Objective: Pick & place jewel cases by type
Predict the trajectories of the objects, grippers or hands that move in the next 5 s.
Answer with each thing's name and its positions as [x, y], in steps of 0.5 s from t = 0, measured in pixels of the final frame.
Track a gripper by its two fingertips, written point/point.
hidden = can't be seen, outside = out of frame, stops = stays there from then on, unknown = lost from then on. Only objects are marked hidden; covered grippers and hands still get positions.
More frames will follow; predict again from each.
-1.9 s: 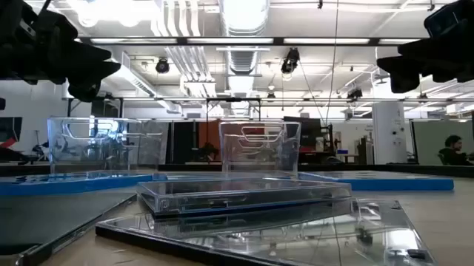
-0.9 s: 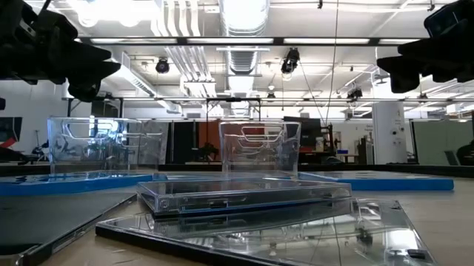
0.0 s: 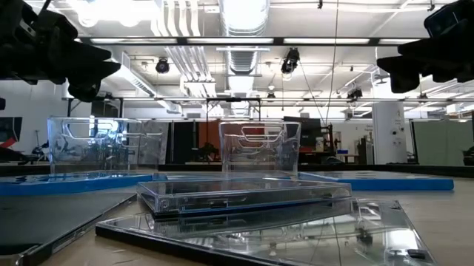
clear thick jewel case: [243, 195] [243, 195] [243, 195] [243, 195] [243, 195] [243, 195] [237, 195] [224, 194] [213, 193] [202, 150] [202, 151]
slim black jewel case with clear lid: [276, 230] [276, 230] [276, 230] [276, 230] [276, 230] [276, 230] [270, 229] [264, 228] [261, 228] [248, 226] [248, 226]
slim matte black jewel case: [41, 220] [41, 220] [41, 220] [41, 220] [41, 220] [41, 220] [39, 220] [36, 220] [34, 220] [31, 219] [35, 207]
blue disc case: [378, 180] [378, 180] [378, 180] [378, 180] [378, 180] [378, 180] [378, 180] [378, 180] [378, 180] [361, 180] [361, 180]
robot's left gripper: [117, 81]/[109, 72] [117, 81]/[109, 72] [119, 55]/[112, 39] [122, 52]/[118, 35] [90, 77]/[91, 59] [89, 89]/[86, 79] [78, 130]/[72, 120] [92, 198]/[85, 196] [120, 218]/[114, 218] [113, 228]/[105, 229] [134, 204]/[130, 205]
robot's right gripper: [395, 52]/[377, 63] [378, 56]/[369, 75] [363, 50]/[362, 72] [330, 87]/[341, 109] [323, 115]/[345, 141] [315, 158]/[339, 183] [277, 180]/[302, 203] [267, 184]/[295, 208] [258, 180]/[286, 205] [204, 104]/[226, 138] [237, 138]/[248, 151]

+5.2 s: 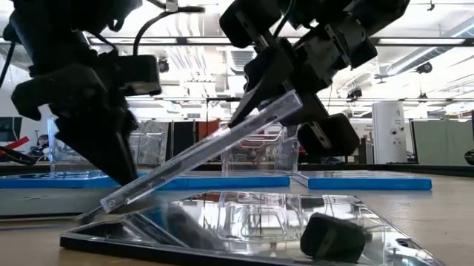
clear thick jewel case: [201, 151] [166, 57] [139, 62] [115, 91] [109, 119] [103, 147] [100, 163] stops
robot's left gripper: [129, 190]/[126, 191] [89, 60]/[83, 43] outside outside outside outside outside outside [70, 38]/[69, 24] [24, 87]/[18, 74] [28, 81]/[18, 65]
robot's right gripper: [230, 130]/[234, 135] [201, 48]/[202, 51] [166, 46]/[166, 48] [127, 86]/[127, 87] [129, 109]/[132, 115] [128, 115]/[139, 131] [133, 87]/[143, 104] [188, 93]/[202, 105] [251, 128]/[259, 141] [335, 148]/[335, 166] [431, 170]/[415, 195]

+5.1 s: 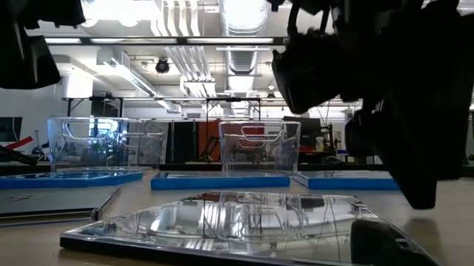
slim black jewel case with clear lid: [248, 226] [248, 226] [248, 226] [248, 226] [248, 226] [247, 226] [244, 225] [241, 224] [199, 225] [213, 218] [190, 206]
robot's left gripper: [25, 90]/[15, 74] [23, 123]/[10, 114] [22, 115]/[6, 109] [35, 96]/[20, 85] [51, 53]/[38, 39] [80, 88]/[70, 78] [50, 143]/[31, 118] outside outside [94, 240]/[88, 245] [79, 237]/[72, 243]
robot's right gripper: [431, 181]/[416, 206] [420, 184]/[413, 211] outside [429, 192]/[438, 221] [389, 206]/[411, 230] [355, 217]/[389, 238] [333, 195]/[352, 208] [305, 191]/[314, 196] [318, 182]/[322, 200] [389, 168]/[383, 198] [297, 191]/[331, 215]

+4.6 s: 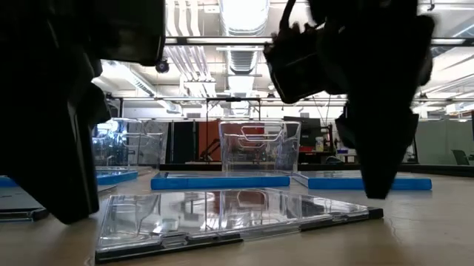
slim black jewel case with clear lid: [218, 216] [183, 204] [148, 191] [148, 171] [158, 149] [167, 126] [155, 65] [141, 61] [128, 99] [111, 139] [101, 156]
robot's left gripper: [88, 226]/[83, 231] [79, 239]/[72, 246] [78, 255]/[69, 263] [86, 253]/[77, 260] [118, 230]/[116, 234] [122, 84]/[121, 72] outside outside outside outside outside
robot's right gripper: [360, 169]/[367, 193] [299, 205]/[334, 227] [276, 136]/[302, 170] [227, 74]/[252, 117] [235, 114]/[259, 142] [229, 80]/[232, 84] [174, 30]/[175, 33] [172, 45]/[173, 46] [135, 83]/[136, 84] [133, 101]/[136, 105] [135, 95]/[146, 108]

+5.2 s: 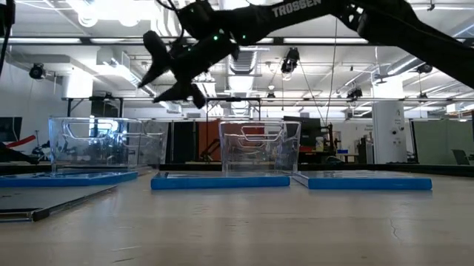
slim matte black jewel case: [30, 200] [30, 200] [30, 200] [27, 192] [15, 153] [6, 122] [4, 121] [4, 113] [26, 97] [78, 83] [112, 98]
robot's right gripper: [141, 91]/[154, 103] [174, 104]/[187, 116] [117, 111]/[145, 135] [85, 173]/[124, 194] [20, 152]/[65, 185] outside/[23, 87] outside/[34, 106] [12, 97]/[22, 108] [58, 95]/[58, 95] [118, 67]/[118, 67] [147, 86]/[147, 86]

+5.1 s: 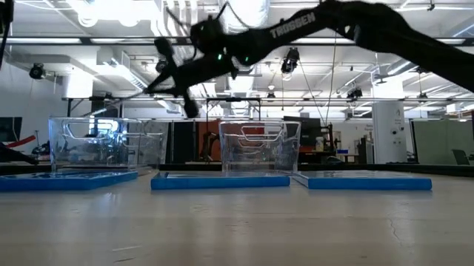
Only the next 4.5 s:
slim matte black jewel case: [117, 103] [106, 139] [102, 155] stops
robot's right gripper: [143, 92]/[143, 92] [137, 111]/[140, 115] [132, 100]/[144, 114] [148, 86]/[163, 96] [177, 94]/[192, 99] [184, 80]/[196, 90] [212, 101]/[220, 102] [221, 119]/[234, 116] [214, 112]/[233, 108] [142, 71]/[174, 92]

